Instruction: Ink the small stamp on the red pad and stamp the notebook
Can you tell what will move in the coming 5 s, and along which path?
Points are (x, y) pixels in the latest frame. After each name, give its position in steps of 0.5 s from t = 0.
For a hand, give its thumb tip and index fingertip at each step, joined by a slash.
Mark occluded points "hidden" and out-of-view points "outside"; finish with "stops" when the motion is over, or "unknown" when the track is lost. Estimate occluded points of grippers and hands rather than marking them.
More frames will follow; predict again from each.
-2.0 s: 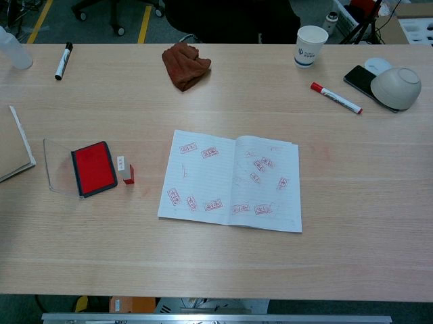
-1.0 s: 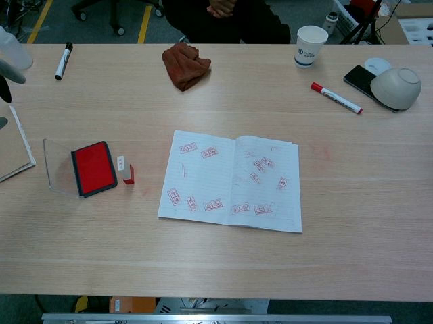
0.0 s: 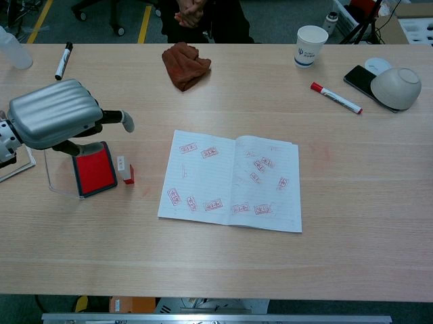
silver robot hand: (103, 146)/(131, 130) (103, 155)/(129, 144) (106, 164)/(131, 155) (112, 168)/(136, 159) (116, 169)/(139, 159) (123, 170)/(146, 158) (129, 169)/(152, 157) (122, 171)/(137, 163) (118, 171)/(132, 162) (120, 174)/(132, 166) (124, 173)/(137, 166)
human hand on the left: (189, 15)/(195, 25) (202, 5)/(207, 12) outside outside outside outside outside outside outside outside outside
human hand on the right: (187, 11)/(180, 20) (199, 3)/(194, 9) outside outside outside outside outside outside outside outside outside

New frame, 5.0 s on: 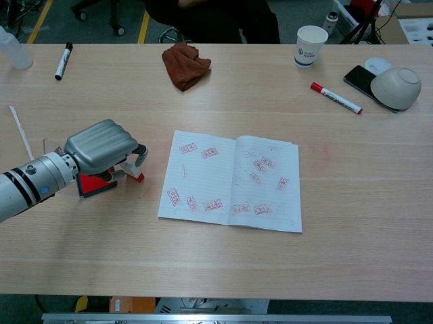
small white and red stamp: (132, 170) (133, 170) (133, 170) (134, 170) (135, 167) (137, 167) (139, 164) (110, 145) (89, 148) (88, 153) (90, 152)
silver robot hand: (124, 173)/(137, 166) (126, 173)/(138, 166) (128, 174)/(139, 168) (129, 173)/(140, 168) (130, 169)/(139, 167) (132, 169)/(141, 166) (133, 165)/(141, 163) (104, 146)/(112, 143) (82, 149)/(91, 146) (82, 152)/(91, 149) (84, 153)/(93, 150)
human hand on the left: outside outside (233, 0)/(238, 2) (240, 1)/(247, 5) (216, 1)/(225, 5) (183, 7)/(194, 15) (171, 7)/(181, 17) (173, 1)/(181, 5) outside outside outside
human hand on the right: outside outside outside outside (228, 0)/(227, 5) (202, 1)/(200, 9) (187, 1)/(189, 7) (184, 0)/(183, 6) outside outside outside

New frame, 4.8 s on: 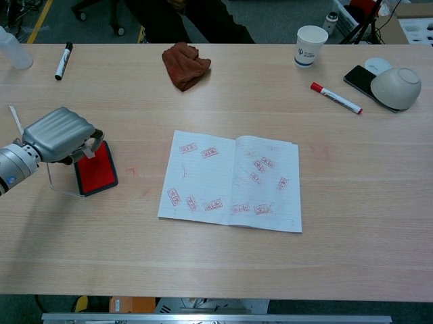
small white and red stamp: (89, 153) (90, 152) (102, 148) (150, 155) (169, 165) (184, 174) (185, 177) (186, 177) (186, 178) (189, 167) (187, 160)
silver robot hand: (84, 153)/(93, 150) (85, 153)/(93, 150) (95, 148)/(105, 145) (143, 155)/(152, 153) (163, 166)/(172, 164) (178, 175)/(188, 175) (181, 179)/(190, 180) (181, 179)/(191, 180) (180, 179)/(190, 178) (183, 169)/(193, 167) (182, 162)/(191, 160)

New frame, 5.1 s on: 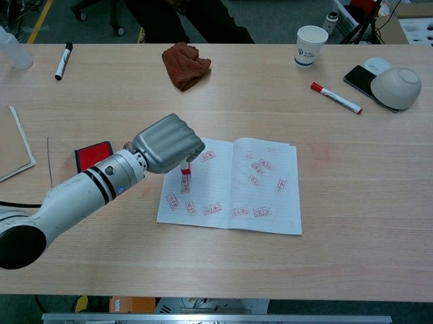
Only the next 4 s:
small white and red stamp: (185, 160) (185, 165) (187, 164) (174, 151) (160, 146) (144, 151) stops
silver robot hand: (179, 162)/(189, 161) (180, 168)/(190, 168) (182, 166)/(192, 165) (169, 152)/(179, 151) (153, 146)/(163, 143) (137, 151)/(148, 147) (135, 152)/(153, 141) (107, 128)/(130, 102) outside
human hand on the left: outside outside outside outside outside outside (195, 3)/(199, 9) (209, 8)/(213, 15) outside
human hand on the right: outside outside outside outside outside outside (198, 1)/(202, 6) (213, 4)/(215, 11) outside

